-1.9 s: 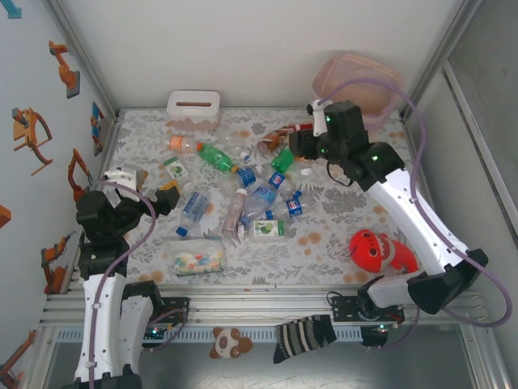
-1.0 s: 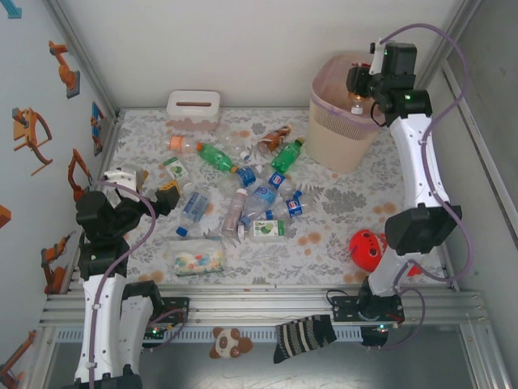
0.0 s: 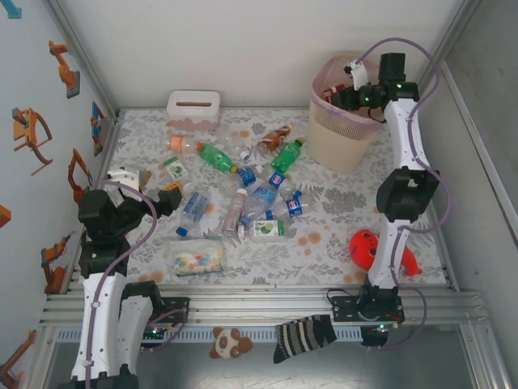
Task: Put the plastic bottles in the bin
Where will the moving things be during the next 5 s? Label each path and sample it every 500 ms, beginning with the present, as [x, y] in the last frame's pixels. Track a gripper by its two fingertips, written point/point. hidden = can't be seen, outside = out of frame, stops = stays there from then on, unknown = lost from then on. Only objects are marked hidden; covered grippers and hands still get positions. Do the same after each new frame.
robot's right gripper: [329, 100]/[339, 96] [327, 114]/[336, 109] [326, 117]/[340, 110] [329, 111]/[344, 103] [343, 82]/[361, 74] [305, 123]/[319, 109] [269, 201]/[273, 183] [259, 232]/[257, 214] [258, 240]/[257, 220] [254, 240]/[253, 220] [256, 245]/[256, 223]

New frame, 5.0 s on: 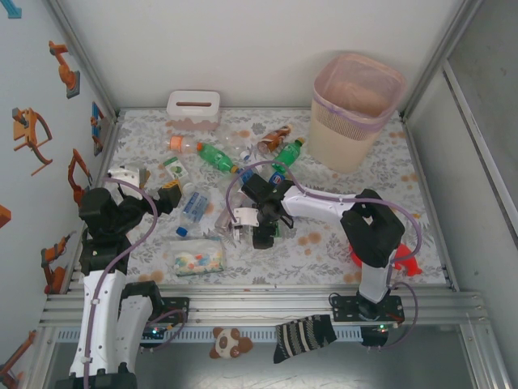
clear bottle with green-and-white label: [261, 232] [260, 230] [260, 231] [260, 227] [267, 183] [304, 123] [355, 76] [357, 73] [345, 89] [345, 95] [345, 95]
robot's right gripper: [256, 245]/[256, 223] [254, 242]/[254, 222] [254, 243]/[254, 226] [254, 238]/[254, 220] [256, 195]/[263, 179] [293, 122]/[311, 115] [356, 65]/[372, 74] [357, 62]/[363, 77] [343, 79]/[348, 94] [338, 84]/[343, 99] [337, 85]/[344, 102]

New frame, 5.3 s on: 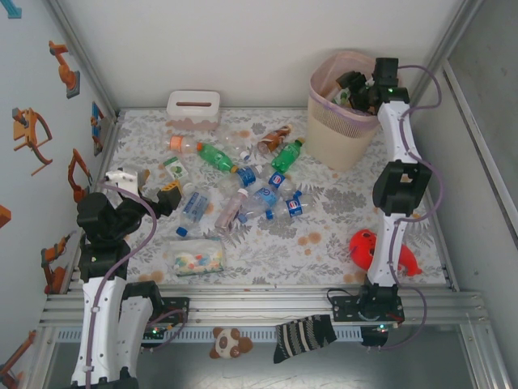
water bottle with light-blue label: [260, 202] [260, 202] [260, 202] [260, 202] [260, 202] [260, 201] [260, 200] [262, 199] [262, 198] [260, 193] [259, 179]
robot's right gripper: [338, 85]/[346, 104] [349, 70]/[361, 91] [346, 74]/[361, 89] [311, 114]/[328, 113] [289, 171]/[305, 166] [253, 200]/[266, 201] [234, 218]/[246, 223] [235, 216]/[247, 223] [239, 218]/[250, 226] [241, 218]/[248, 224] [242, 215]/[249, 220]

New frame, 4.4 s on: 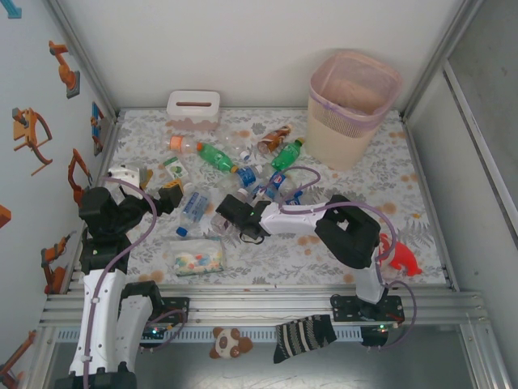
water bottle with light-blue label: [260, 195] [260, 181] [259, 166] [278, 138] [318, 96] [356, 58] [357, 71] hidden hidden hidden hidden
robot's right gripper: [241, 218]/[248, 224] [242, 216]/[249, 221] [247, 205]/[255, 209] [265, 170]/[275, 171] [320, 117]/[330, 119] [340, 89]/[349, 92] [343, 98]/[350, 103] [338, 108]/[351, 115] [344, 99]/[359, 107] [350, 98]/[365, 105] [332, 123]/[346, 123]

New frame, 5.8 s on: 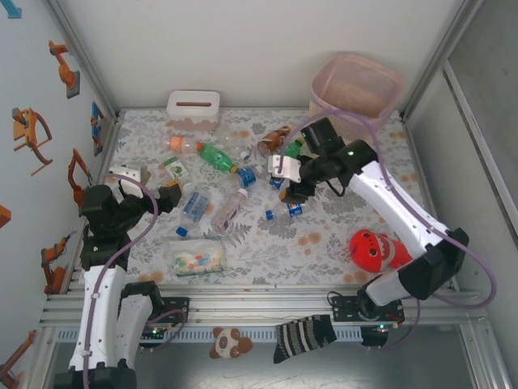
clear Pepsi bottle: [291, 209] [291, 209] [291, 209] [291, 209] [291, 209] [290, 207] [294, 185] [299, 147] [331, 102] [350, 83] [356, 87]
robot's right gripper: [279, 197]/[280, 177] [270, 219]/[265, 202] [268, 224]/[263, 209] [268, 225]/[265, 212] [269, 221]/[266, 213] [265, 218]/[264, 211] [261, 184]/[262, 175] [280, 120]/[286, 115] [332, 63]/[340, 64] [374, 35]/[381, 39] [358, 68]/[364, 72]

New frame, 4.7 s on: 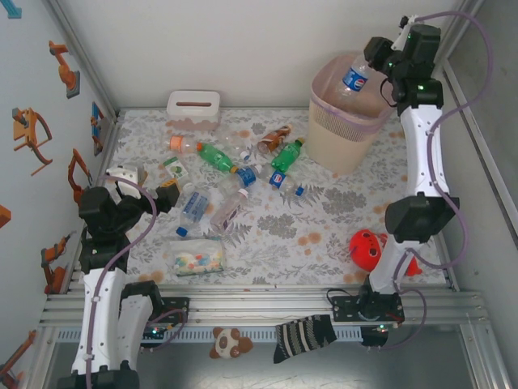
clear Pepsi bottle: [355, 79] [357, 93] [358, 107] [359, 115] [361, 112] [355, 116] [350, 120] [351, 121] [351, 121] hidden hidden
robot's left gripper: [147, 172]/[175, 180] [147, 172]/[174, 180] [147, 172]/[174, 180] [146, 172]/[173, 179] [142, 171]/[169, 175] [143, 174]/[170, 174] [145, 175]/[171, 175] [160, 182]/[182, 180] [172, 200]/[195, 205] [181, 214]/[201, 220] [185, 220]/[200, 225]
robot's right gripper: [370, 45]/[377, 48] [351, 81]/[357, 85] [343, 108]/[349, 111] [341, 112]/[352, 116] [347, 94]/[362, 99] [355, 71]/[370, 75] [348, 90]/[355, 92] [341, 99]/[347, 101] [349, 99]/[355, 101] [347, 107]/[353, 109] [345, 110]/[351, 112]

